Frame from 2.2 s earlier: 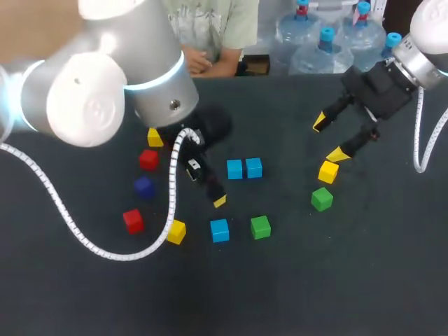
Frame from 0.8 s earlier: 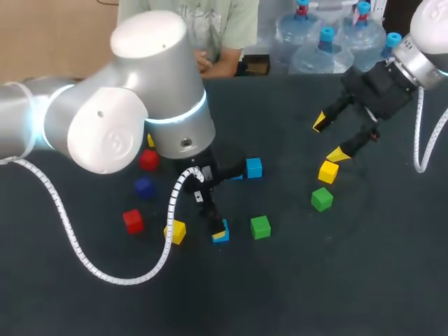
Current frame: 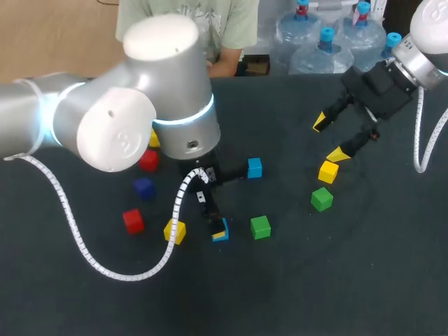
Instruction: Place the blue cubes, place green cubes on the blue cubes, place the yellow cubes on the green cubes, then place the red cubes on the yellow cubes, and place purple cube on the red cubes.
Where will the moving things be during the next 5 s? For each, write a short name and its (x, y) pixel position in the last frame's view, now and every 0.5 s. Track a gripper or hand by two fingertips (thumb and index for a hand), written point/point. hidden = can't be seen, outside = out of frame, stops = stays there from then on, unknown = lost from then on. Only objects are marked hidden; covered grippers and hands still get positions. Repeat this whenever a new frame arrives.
light blue cube: (220, 230) (218, 229) (215, 216) (208, 198) (193, 170) (193, 162) (199, 162) (213, 162) (213, 168) stops
robot's left gripper: (208, 202)/(218, 234) (210, 205)/(220, 237) (213, 216)/(216, 229) (205, 190)/(209, 200) (189, 161)/(193, 171) (190, 156)/(194, 166) (198, 158)/(200, 168) (211, 159)/(213, 168) (211, 165)/(213, 174) stops

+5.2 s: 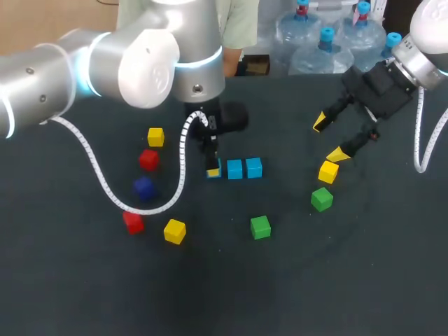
robot's left gripper: (213, 164)/(214, 173) (214, 165)/(215, 174) (214, 165)/(215, 174) (214, 168)/(215, 177) (213, 168)/(214, 177) (213, 168)/(214, 177) (214, 167)/(215, 176) (214, 168)/(215, 177) (215, 155)/(218, 181) (208, 142)/(214, 171) (204, 140)/(211, 173)

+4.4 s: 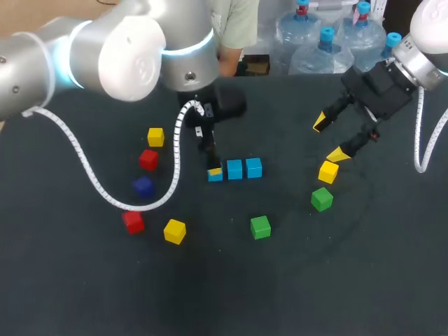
robot's left gripper: (210, 144)/(215, 172) (204, 140)/(211, 172) (200, 145)/(208, 179) (194, 146)/(202, 181) (188, 142)/(197, 178) stops
robot's right gripper: (330, 158)/(317, 130) (330, 158)/(317, 130) (330, 158)/(317, 130) (330, 158)/(317, 130) (330, 158)/(317, 130) (333, 167)/(312, 138) (332, 182)/(311, 153) (330, 198)/(310, 168) (328, 206)/(309, 176) stops

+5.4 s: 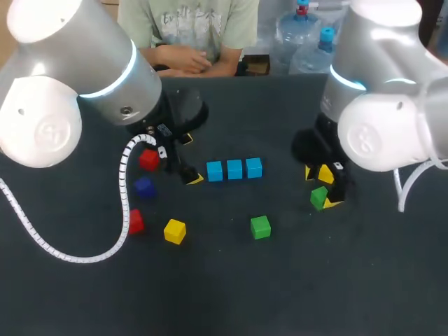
green cube: (321, 198) (319, 195) (318, 194) (303, 180) (272, 160) (249, 151) (243, 152) (244, 154) stops
robot's right gripper: (328, 206)/(311, 179) (325, 204)/(315, 188) (321, 200)/(314, 190) (306, 187)/(301, 176) (270, 163)/(266, 151) (248, 158)/(245, 147) (244, 158)/(242, 148) (245, 159)/(243, 150) (246, 161)/(244, 152) stops

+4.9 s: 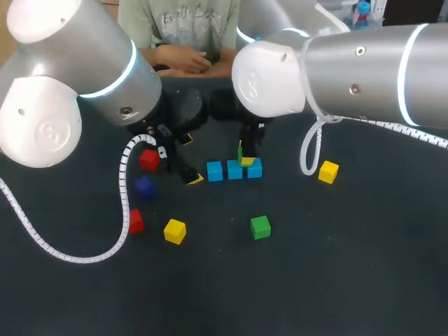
hand on the right: (170, 70)/(158, 74) (170, 70)/(158, 74) (170, 70)/(158, 74) (170, 70)/(158, 74) (170, 70)/(158, 74) (170, 70)/(158, 74) (170, 70)/(158, 74) (172, 71)/(160, 75) (180, 72)/(171, 77) (196, 72)/(190, 78) (212, 73)/(210, 79)
robot's left gripper: (187, 142)/(197, 178) (187, 142)/(197, 178) (187, 142)/(197, 178) (187, 142)/(197, 178) (187, 142)/(197, 178) (187, 142)/(197, 178) (187, 142)/(197, 178) (187, 142)/(197, 178) (188, 142)/(197, 179) (209, 168)/(223, 207) (232, 188)/(239, 226)
robot's right gripper: (247, 162)/(245, 153) (247, 163)/(245, 154) (247, 164)/(246, 154) (247, 165)/(246, 156) (247, 170)/(244, 150) (256, 163)/(254, 135) (293, 159)/(289, 129) (335, 163)/(333, 131) (340, 168)/(339, 135) stops

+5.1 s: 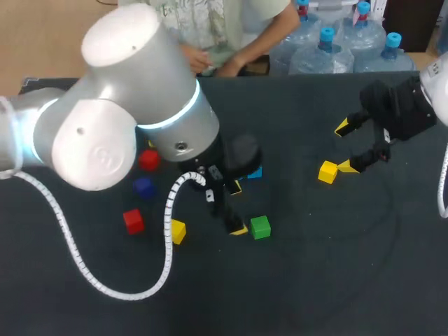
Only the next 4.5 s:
hand on the left: (208, 54)/(212, 64) (204, 54)/(208, 64) (198, 56)/(203, 66) (197, 56)/(202, 66) (195, 55)/(199, 65) (194, 53)/(196, 63) (185, 43)/(186, 48) (156, 13)/(159, 9) outside outside
hand on the right: (215, 73)/(214, 79) (211, 72)/(209, 79) (209, 72)/(206, 79) (210, 69)/(210, 79) (214, 66)/(213, 76) (217, 61)/(214, 71) (208, 59)/(207, 68) (190, 58)/(194, 67) (214, 61)/(216, 70) (221, 62)/(223, 71)
robot's left gripper: (236, 192)/(241, 229) (242, 189)/(247, 225) (242, 189)/(247, 225) (242, 189)/(247, 225) (249, 203)/(256, 238) (254, 207)/(266, 243) (251, 212)/(265, 247) (253, 213)/(266, 248) (258, 221)/(265, 240) (257, 222)/(260, 233)
robot's right gripper: (340, 168)/(339, 135) (340, 168)/(338, 134) (334, 151)/(324, 121) (329, 146)/(319, 118) stops

